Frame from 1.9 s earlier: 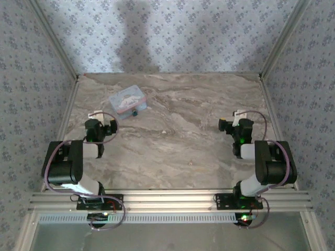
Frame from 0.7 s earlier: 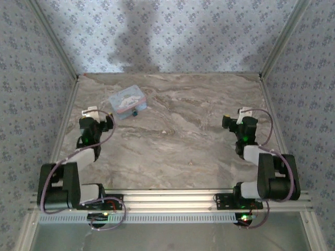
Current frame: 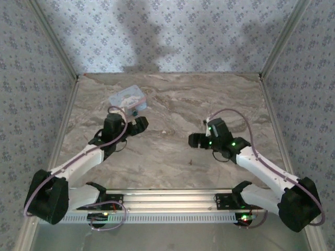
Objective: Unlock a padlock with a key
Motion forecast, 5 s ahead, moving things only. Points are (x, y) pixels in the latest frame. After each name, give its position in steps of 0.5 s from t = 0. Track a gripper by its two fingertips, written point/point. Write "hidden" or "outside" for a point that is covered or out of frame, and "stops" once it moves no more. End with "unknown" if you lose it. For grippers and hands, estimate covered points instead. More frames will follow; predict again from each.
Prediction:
robot's left gripper: (133, 124)/(146, 118) (145, 131)/(157, 125) (143, 131)/(156, 124) (142, 131)/(155, 124) (140, 130)/(153, 123) (137, 123)/(149, 116) (145, 116)/(155, 111) (164, 115)/(172, 114) (177, 121)/(184, 120) (165, 122)/(170, 115) (164, 119)/(168, 111)
robot's right gripper: (192, 139)/(206, 139) (186, 163)/(196, 158) (187, 165)/(193, 161) (188, 166)/(193, 162) (193, 163)/(193, 163) (192, 143)/(192, 143) (187, 135)/(187, 134) (186, 132)/(186, 132) (186, 132)/(186, 132) (191, 127)/(191, 127) (194, 120)/(194, 119)

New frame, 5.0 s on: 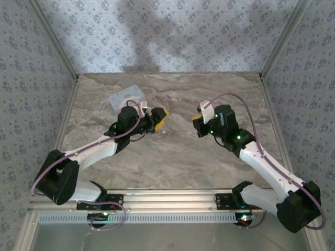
small silver key: hidden (186, 118) (179, 121) (178, 122) (177, 123) (179, 124) (176, 129) (177, 131) (177, 133) (179, 128) (182, 121)
robot's left gripper: (164, 120)/(168, 112) (168, 114)/(177, 122) (176, 119)/(182, 132) (179, 118)/(182, 125) (179, 120)/(181, 124) (179, 123)/(179, 123) (175, 131)/(175, 131) (174, 135)/(174, 135) (173, 136)/(173, 136) (173, 136)/(173, 136) (162, 118)/(168, 131)
robot's right gripper: (194, 119)/(194, 119) (189, 117)/(190, 117) (183, 120)/(184, 120) (180, 123)/(180, 123) (179, 122)/(179, 122) (182, 123)/(184, 122) (186, 136)/(191, 125) (178, 142)/(179, 134) (176, 138)/(176, 133) (175, 136)/(175, 135) (186, 125)/(186, 124)

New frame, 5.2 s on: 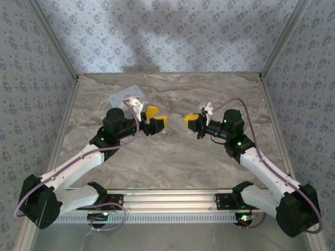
small silver key: (183, 118) (180, 113) (178, 109) (176, 107) (175, 108) (176, 113) (175, 115) (174, 117) (173, 118) (173, 119) (176, 120)
robot's left gripper: (158, 108)/(167, 116) (169, 103)/(172, 99) (175, 104)/(176, 100) (176, 102)/(177, 101) (173, 104)/(173, 104) (174, 111)/(174, 111) (174, 113)/(174, 113) (173, 113)/(173, 113) (173, 113)/(173, 113) (173, 114)/(173, 114) (160, 102)/(167, 104)
robot's right gripper: (185, 118)/(185, 118) (181, 111)/(181, 111) (180, 109)/(180, 108) (179, 107)/(179, 107) (191, 107)/(195, 106) (181, 115)/(183, 114) (172, 119)/(173, 116) (172, 119)/(173, 118) (174, 119)/(174, 118) (174, 120)/(174, 120) (179, 121)/(179, 121)

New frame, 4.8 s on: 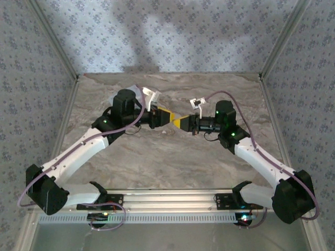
small silver key: (173, 120) (182, 119) (187, 121) (193, 122) (205, 122) (215, 122) (217, 122) (211, 124) (199, 125) (187, 123) (178, 119)
light blue tin box: (128, 102) (128, 102) (128, 102) (128, 102) (133, 106) (150, 115) (168, 123) (174, 125) stops
small teal padlock: hidden (135, 112) (135, 112) (135, 113) (136, 117) (143, 127) (157, 134) (164, 136) (167, 135) stops
robot's left gripper: (171, 112)/(174, 114) (139, 98)/(150, 96) (134, 94)/(148, 91) (138, 91)/(152, 91) (143, 97)/(156, 98) (157, 115)/(170, 118) (174, 128)/(186, 133) (186, 125)/(198, 129) (173, 113)/(187, 117) (149, 131)/(162, 134) (159, 134)/(168, 137)
robot's right gripper: (175, 121)/(175, 121) (186, 121)/(186, 121) (190, 125)/(190, 125) (194, 125)/(194, 125) (208, 124)/(208, 125) (217, 124)/(217, 124) (220, 126)/(220, 126) (220, 126)/(221, 126) (210, 127)/(210, 127) (188, 127)/(189, 127) (179, 118)/(179, 118)

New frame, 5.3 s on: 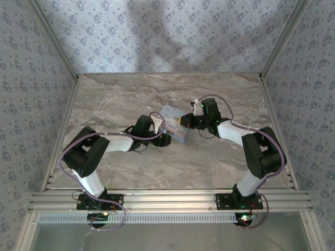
small silver key: (177, 119) (177, 121) (177, 121) (177, 121) (177, 121) (183, 119) (188, 133) (183, 146) (181, 146) (181, 141) (182, 138)
light blue tin box: (175, 123) (175, 123) (176, 122) (177, 122) (179, 121) (179, 122) (182, 124) stops
small teal padlock: (168, 135) hidden hidden hidden hidden hidden hidden hidden hidden (176, 132) (176, 132)
robot's left gripper: (163, 135)/(172, 138) (167, 133)/(174, 135) (168, 133)/(174, 135) (169, 132)/(175, 134) (172, 132)/(176, 134) (174, 134)/(176, 135) (175, 135)/(177, 135) (173, 134)/(176, 133) (176, 132)/(178, 131) stops
robot's right gripper: (179, 121)/(180, 121) (180, 123)/(180, 123) (180, 123)/(180, 123) (179, 122)/(180, 123) (179, 122)/(180, 123) (184, 118)/(184, 118) (192, 136)/(192, 136) (184, 150)/(184, 150) (181, 148)/(182, 148) (182, 144)/(182, 144) (183, 139)/(183, 139)

